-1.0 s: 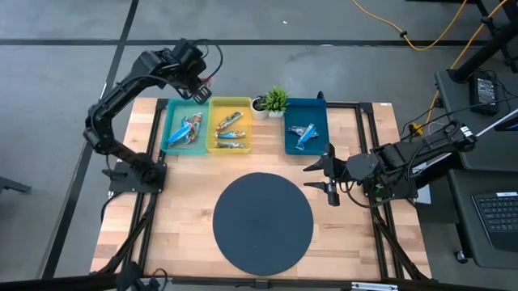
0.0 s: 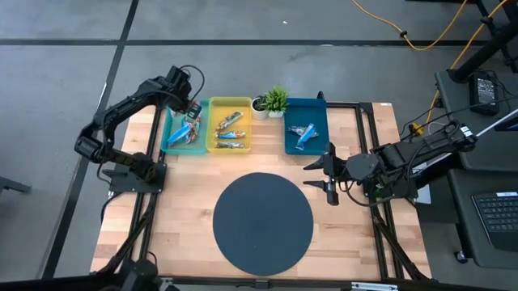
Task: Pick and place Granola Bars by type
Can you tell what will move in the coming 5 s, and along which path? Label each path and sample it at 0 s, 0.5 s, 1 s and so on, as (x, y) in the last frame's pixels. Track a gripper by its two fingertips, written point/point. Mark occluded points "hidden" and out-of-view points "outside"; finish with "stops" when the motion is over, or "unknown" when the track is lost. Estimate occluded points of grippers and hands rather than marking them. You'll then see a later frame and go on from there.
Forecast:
robot's left gripper: (188, 107)/(188, 107) (189, 110)/(189, 110) (191, 111)/(192, 111) (194, 110)/(200, 112) (223, 124)/(224, 128) (213, 169)/(213, 169) (170, 131)/(170, 131) (186, 140)/(186, 140) (207, 158)/(207, 158) stops
robot's right gripper: (304, 182)/(304, 170) (304, 177)/(305, 164) (304, 177)/(305, 164) (303, 176)/(305, 163) (304, 176)/(304, 163) (304, 176)/(304, 163) (303, 176)/(305, 164) (302, 174)/(304, 161) (302, 172)/(304, 160) (302, 173)/(304, 161) (310, 165)/(309, 160)

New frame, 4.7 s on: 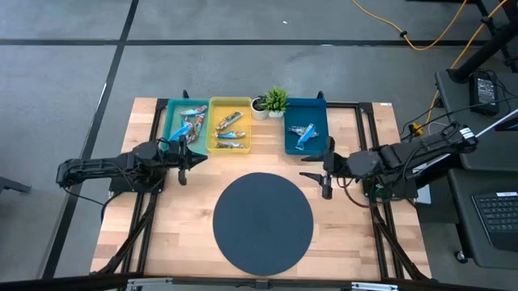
robot's right gripper: (300, 173)/(302, 160) (323, 158)/(322, 157) (327, 174)/(327, 174) (326, 169)/(326, 169) stops

